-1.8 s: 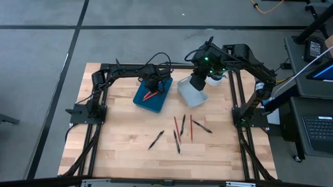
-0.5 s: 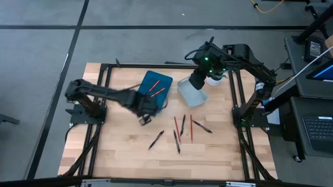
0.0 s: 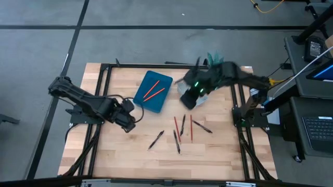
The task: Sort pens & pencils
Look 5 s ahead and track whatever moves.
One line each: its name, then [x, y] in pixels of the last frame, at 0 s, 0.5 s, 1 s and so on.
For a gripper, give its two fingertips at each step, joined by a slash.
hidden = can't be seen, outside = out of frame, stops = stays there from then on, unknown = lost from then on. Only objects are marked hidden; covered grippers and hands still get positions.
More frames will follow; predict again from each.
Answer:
robot's left gripper: [126, 115]/[128, 117] [122, 108]/[124, 111] [118, 107]/[120, 109] [114, 107]/[116, 109] stops
robot's right gripper: [184, 98]/[186, 95] [173, 122]/[175, 119] [172, 119]/[175, 117] [174, 124]/[177, 122] [173, 126]/[176, 124] [173, 125]/[177, 124] [174, 127]/[177, 125] [174, 127]/[177, 125] [175, 126]/[176, 126] [172, 125]/[173, 125] [173, 122]/[173, 122]

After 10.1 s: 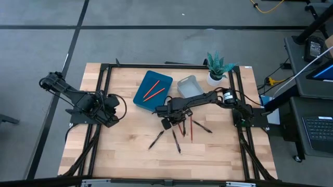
dark red pencil: [178, 124] [178, 124] [177, 124] [176, 124] [176, 124] [176, 124] [176, 123] [173, 121] [173, 121] [173, 121] [170, 123]
robot's right gripper: [176, 124]/[179, 122] [177, 123]/[177, 123] [175, 123]/[175, 123] [175, 122]/[176, 121] [175, 122]/[176, 121] [175, 121]/[175, 121] [175, 121]/[175, 121] [172, 119]/[172, 119] stops

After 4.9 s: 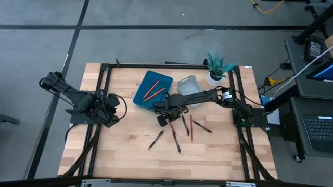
robot's left gripper: [115, 105]/[116, 108] [119, 109]/[120, 111] [128, 121]/[128, 123] [152, 120]/[151, 123] [164, 119]/[163, 121] [167, 120]/[165, 122] [168, 122]/[167, 124] [170, 122]/[168, 123] stops
robot's right gripper: [173, 120]/[173, 119] [172, 118]/[173, 118] [167, 91]/[167, 91] [172, 71]/[173, 70] [174, 61]/[174, 61] [174, 50]/[174, 49] stops

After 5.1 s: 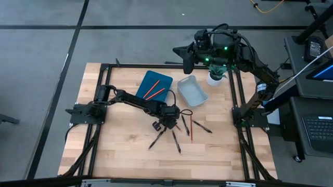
dark red pencil: [171, 122] [171, 122] [171, 122] [170, 122] [169, 122] [169, 118] [168, 112] [165, 104] [156, 87] [153, 86] [152, 91]
robot's left gripper: [172, 121]/[170, 123] [171, 122]/[170, 123] [171, 122]/[170, 123] [169, 121]/[168, 121] [168, 122]/[168, 122] [169, 119]/[169, 119] [172, 115]/[172, 115] [164, 102]/[164, 102] [156, 85]/[156, 85] [154, 86]/[154, 86] [151, 91]/[151, 91]

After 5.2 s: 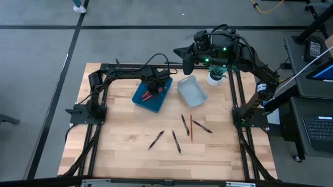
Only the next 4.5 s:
dark red pencil: [154, 92] [157, 100] stops
robot's left gripper: [153, 92]/[154, 93] [151, 93]/[152, 95] [152, 100]/[152, 102] [163, 122]/[161, 125] [177, 128]/[175, 130] [181, 128]/[180, 130] [154, 105]/[153, 107] [135, 101]/[136, 103] [134, 100]/[134, 102] [133, 97]/[133, 99]
robot's right gripper: [174, 50]/[174, 50] [174, 52]/[175, 51] [177, 43]/[177, 43] [177, 40]/[178, 40] [176, 39]/[177, 39] [178, 35]/[178, 35] [188, 63]/[188, 63] [189, 104]/[189, 104] [187, 130]/[187, 130] [189, 132]/[190, 132]

